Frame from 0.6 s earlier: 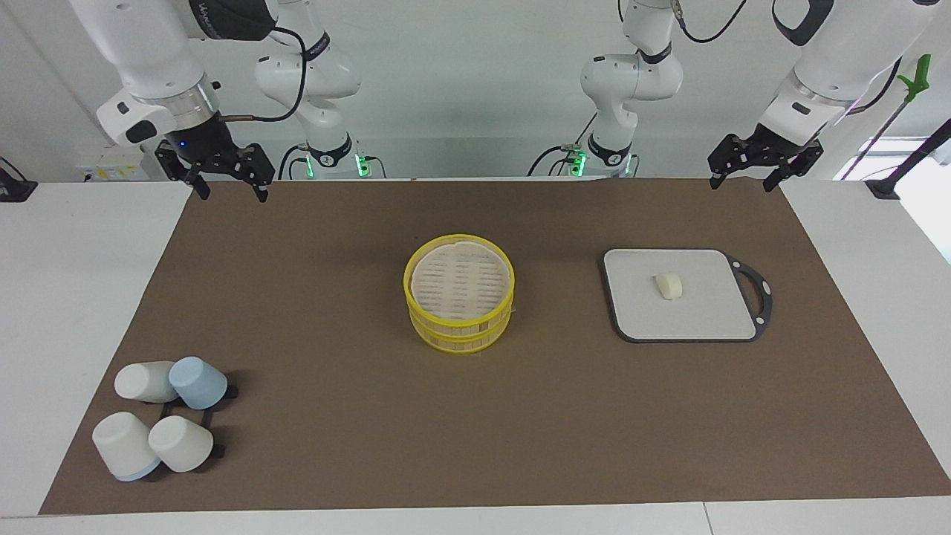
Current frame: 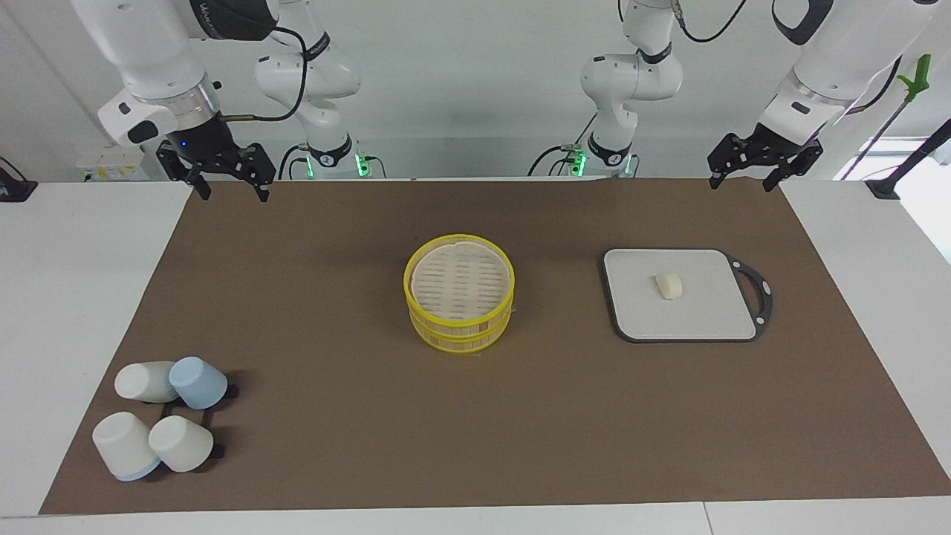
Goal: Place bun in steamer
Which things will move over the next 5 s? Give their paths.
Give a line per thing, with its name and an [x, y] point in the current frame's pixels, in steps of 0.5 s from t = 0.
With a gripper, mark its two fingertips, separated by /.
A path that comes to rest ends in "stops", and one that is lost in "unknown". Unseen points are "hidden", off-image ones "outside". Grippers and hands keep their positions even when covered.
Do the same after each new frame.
yellow-rimmed steamer lid: [459, 284] [459, 284] [459, 284] [447, 283] [395, 277] [241, 249] [203, 261] [215, 267] [265, 266] [343, 264] [443, 291]
small white bun: [669, 285] [669, 285] [669, 285] [669, 286] [671, 286] [639, 281] [533, 291] [469, 307] [468, 307] [467, 306] hidden
robot's left gripper: [716, 185]/[766, 187] [707, 202]/[754, 204] [668, 255]/[708, 256] [654, 283]/[691, 282] [658, 287]/[677, 285] [637, 279]/[645, 277] [482, 290]/[492, 288] [458, 309]/[469, 307] [471, 298]/[510, 287] [618, 245]/[659, 235] [699, 221]/[744, 219]
robot's right gripper: [270, 206]/[323, 203] [487, 244]/[534, 244] [491, 279]/[532, 278] [505, 279]/[513, 279] [422, 259]/[426, 259] [280, 227]/[285, 226] [277, 245]/[282, 244] [280, 245]/[284, 244] [301, 249]/[305, 248] [469, 252]/[473, 251] [497, 280]/[501, 280]

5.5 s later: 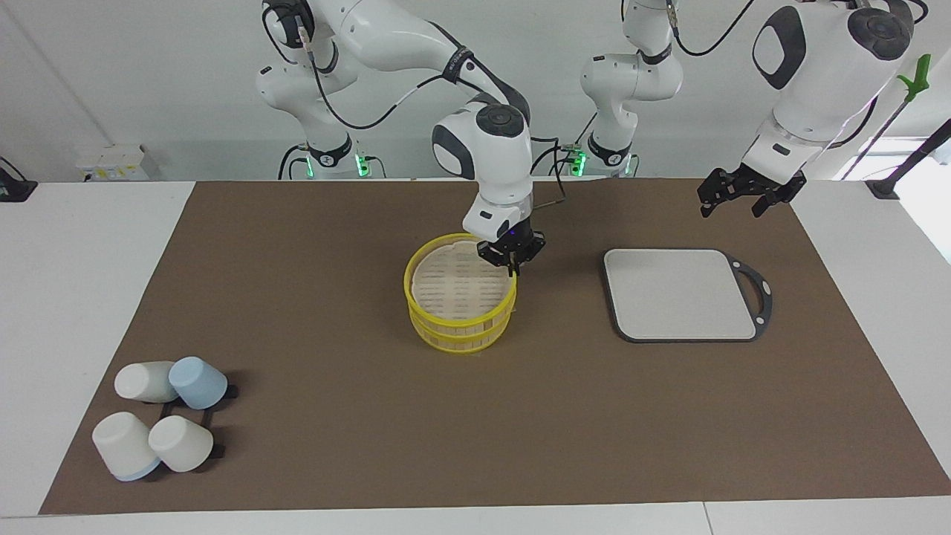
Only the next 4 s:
robot's left gripper: [707, 214]/[754, 213] [711, 197]/[760, 196] stops
robot's right gripper: [511, 276]/[515, 275] [509, 281]/[513, 281] [509, 281]/[513, 280] [508, 280]/[515, 279] [497, 270]/[536, 265] [378, 234]/[429, 236] [258, 183]/[312, 185] [236, 198]/[290, 202] [236, 204]/[290, 207]

